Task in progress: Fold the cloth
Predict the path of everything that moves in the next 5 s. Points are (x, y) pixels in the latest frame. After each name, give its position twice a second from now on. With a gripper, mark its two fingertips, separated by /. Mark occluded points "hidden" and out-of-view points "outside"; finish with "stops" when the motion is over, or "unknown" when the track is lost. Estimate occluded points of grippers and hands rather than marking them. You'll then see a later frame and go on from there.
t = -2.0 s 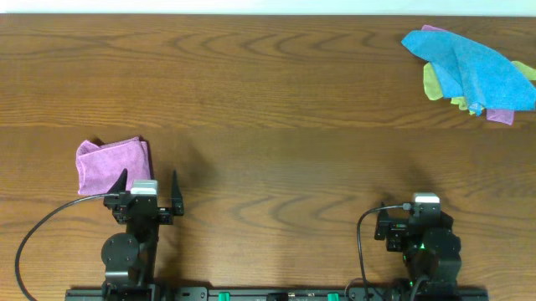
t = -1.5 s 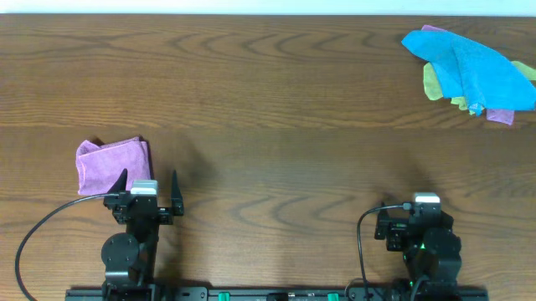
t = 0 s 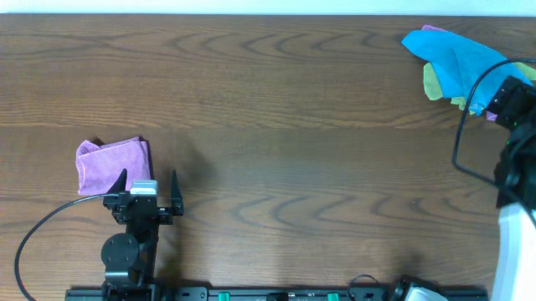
blue cloth: (471, 71) (471, 71) (471, 71) (471, 71) (471, 71) (471, 71) (470, 71) (469, 71) (456, 76) (424, 87) (387, 97)
right gripper: (496, 102)/(533, 115) (500, 102)/(533, 117) (502, 100)/(531, 118) (489, 92)/(520, 112) (474, 92)/(506, 111) (459, 93)/(492, 112) (458, 95)/(483, 109) (462, 97)/(475, 105) (453, 96)/(458, 100) (426, 90)/(429, 94) (393, 85)/(396, 89)

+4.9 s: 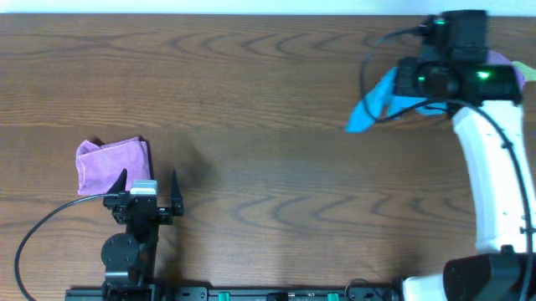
blue cloth: (398, 96) (342, 99) (300, 100) (298, 104) (295, 111) (292, 116) (288, 121) (284, 125) stops
left gripper: (125, 169)/(174, 170) (125, 169)/(174, 170) (125, 169)/(174, 170) (125, 169)/(174, 170) (125, 169)/(174, 170) (129, 171)/(177, 171) (139, 175)/(183, 175) (149, 180)/(189, 178) (189, 152)/(211, 156) (234, 134)/(255, 149) (251, 141)/(234, 161)
right gripper: (404, 85)/(406, 89) (352, 85)/(354, 89) (308, 82)/(311, 86) (293, 88)/(296, 92) (282, 108)/(286, 111) (284, 109)/(286, 122) (307, 83)/(300, 121) (329, 57)/(314, 120) (332, 59)/(313, 125) (348, 94)/(320, 150) (334, 89)/(309, 144)

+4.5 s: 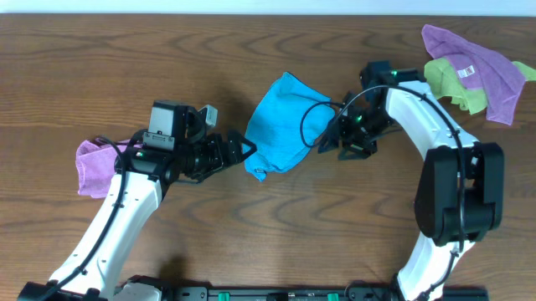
left gripper: (234, 134)/(255, 149) (251, 141)/(234, 161) (253, 141)/(230, 165) (253, 140)/(229, 167) (253, 141)/(229, 169) (250, 148)/(228, 180) (248, 162)/(231, 198) (245, 169)/(239, 209) (243, 160)/(246, 198) (246, 157)/(252, 190) (249, 165)/(253, 185)
right gripper: (348, 94)/(320, 150) (334, 89)/(309, 144) (329, 92)/(307, 145) (326, 98)/(306, 147) (322, 105)/(306, 147) (318, 117)/(308, 147) (316, 126)/(309, 147) (315, 133)/(310, 147) (314, 138)/(311, 147) (314, 140)/(312, 147) (314, 142)/(312, 148)

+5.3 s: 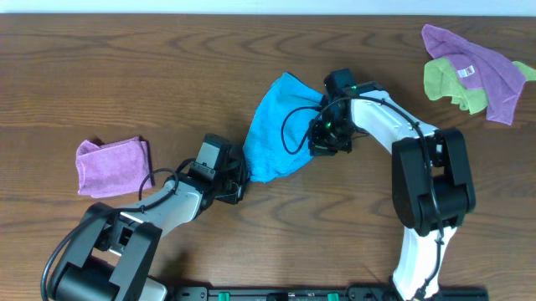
blue cloth: (283, 129) (284, 127) (288, 125) (295, 131) (299, 134) stops
left gripper: (248, 169)/(249, 180) (253, 162)/(253, 167) (240, 147)/(239, 152) (237, 146)/(234, 152) (249, 160)/(238, 178) (263, 175)/(250, 196) (273, 185)/(260, 204) (269, 183)/(257, 196) (269, 178)/(258, 191) (274, 178)/(264, 190) (273, 179)/(269, 188)
right gripper: (314, 143)/(312, 149) (315, 144)/(313, 150) (325, 140)/(323, 146) (342, 140)/(341, 146) stops

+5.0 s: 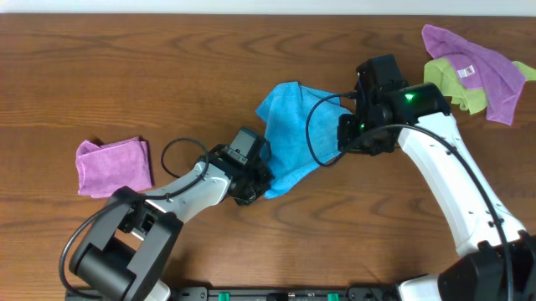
blue cloth: (299, 136) (294, 135) (286, 134) (279, 147) (281, 162) (282, 175) (283, 188) (294, 189) (291, 186) (284, 166) (278, 147)
left gripper: (273, 179)/(269, 188) (252, 163)/(250, 169) (240, 144)/(237, 148) (230, 149)/(228, 153) (228, 157)/(226, 161) (229, 167)/(227, 170) (230, 176)/(228, 180) (234, 178)/(232, 182) (236, 174)/(233, 178) (234, 158)/(232, 163) (229, 134)/(226, 138)
right gripper: (343, 139)/(342, 145) (337, 143)/(335, 148) (322, 152)/(322, 157) (332, 159)/(331, 164) (342, 166)/(341, 171) (350, 178)/(349, 183) (358, 190)/(357, 195) (371, 194)/(371, 199) (369, 185)/(368, 190) (352, 159)/(351, 164) (339, 130)/(339, 135)

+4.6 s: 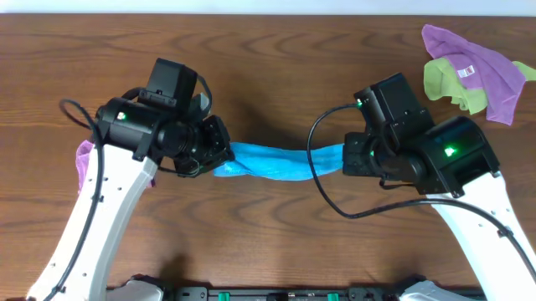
blue cloth: (282, 161) (278, 143) (276, 124) (275, 113) stops
left gripper: (234, 155)/(231, 159) (227, 129)/(225, 133) (226, 105)/(224, 109) (230, 90)/(227, 94) (233, 86)/(221, 96) (236, 84)/(213, 102) (234, 103)/(200, 134) (233, 115)/(203, 149) (234, 118)/(205, 151) (236, 121)/(208, 152) (236, 124)/(207, 154)
right gripper: (348, 153)/(348, 158) (337, 124)/(337, 129) (331, 93)/(331, 98) (326, 79)/(326, 84) (322, 77)/(324, 86) (319, 76)/(324, 91) (329, 84)/(328, 115) (338, 89)/(330, 119) (336, 102)/(327, 129) (333, 115)/(325, 139) (330, 130)/(324, 144)

